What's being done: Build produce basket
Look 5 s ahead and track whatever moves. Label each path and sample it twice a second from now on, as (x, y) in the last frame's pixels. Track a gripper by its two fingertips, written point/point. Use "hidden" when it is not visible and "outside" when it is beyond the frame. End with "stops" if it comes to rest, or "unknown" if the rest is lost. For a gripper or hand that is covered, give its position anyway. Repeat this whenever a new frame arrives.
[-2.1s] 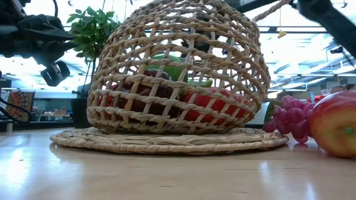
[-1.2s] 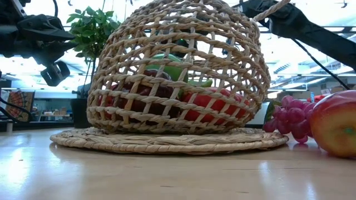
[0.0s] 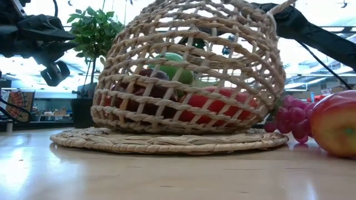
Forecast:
right gripper: (182, 104)/(207, 104) (189, 103)/(213, 103) (193, 105)/(217, 105) (197, 109)/(219, 109) (200, 112)/(220, 112) (204, 103)/(222, 103) (207, 65)/(227, 65) (210, 36)/(231, 36) outside outside outside

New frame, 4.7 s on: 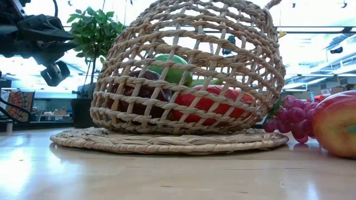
green pear: hidden hidden hidden hidden hidden hidden hidden hidden hidden (207, 4) (211, 34)

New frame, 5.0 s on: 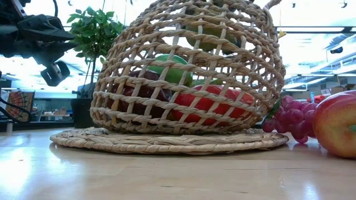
green pear: (211, 34) (236, 64) (236, 101) stops
right gripper: (188, 31)/(238, 40) (195, 23)/(245, 27) outside outside outside outside outside outside (328, 119)/(355, 125) outside outside

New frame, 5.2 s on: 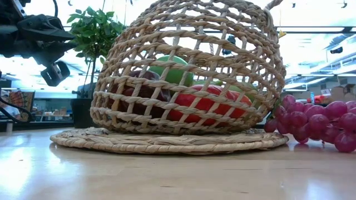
red-yellow mango: hidden hidden hidden hidden hidden (199, 19) (191, 49) (186, 72) hidden hidden hidden
right gripper: outside outside outside outside outside (186, 17)/(211, 19) (181, 42)/(208, 44) (179, 61)/(208, 64) (214, 11)/(239, 14) (228, 47)/(250, 50) (235, 80)/(257, 83)

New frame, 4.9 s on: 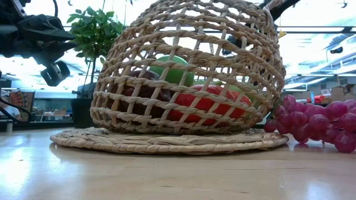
right gripper: (234, 75)/(256, 78) (242, 101)/(263, 103) (248, 112)/(268, 113) (248, 116)/(268, 117) (248, 118)/(267, 119) (247, 117)/(267, 119) (246, 116)/(266, 117) (248, 114)/(267, 115) (249, 116)/(269, 117) (253, 111)/(273, 112) (264, 112)/(283, 113)

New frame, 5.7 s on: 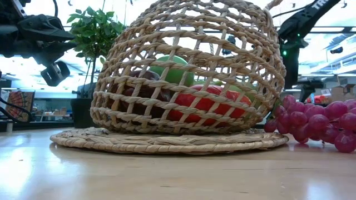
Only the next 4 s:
right gripper: (280, 114)/(298, 114) (280, 115)/(298, 115) (279, 115)/(298, 115) (278, 118)/(295, 118) (275, 119)/(290, 119) (257, 95)/(272, 97) (222, 25)/(236, 29) outside outside

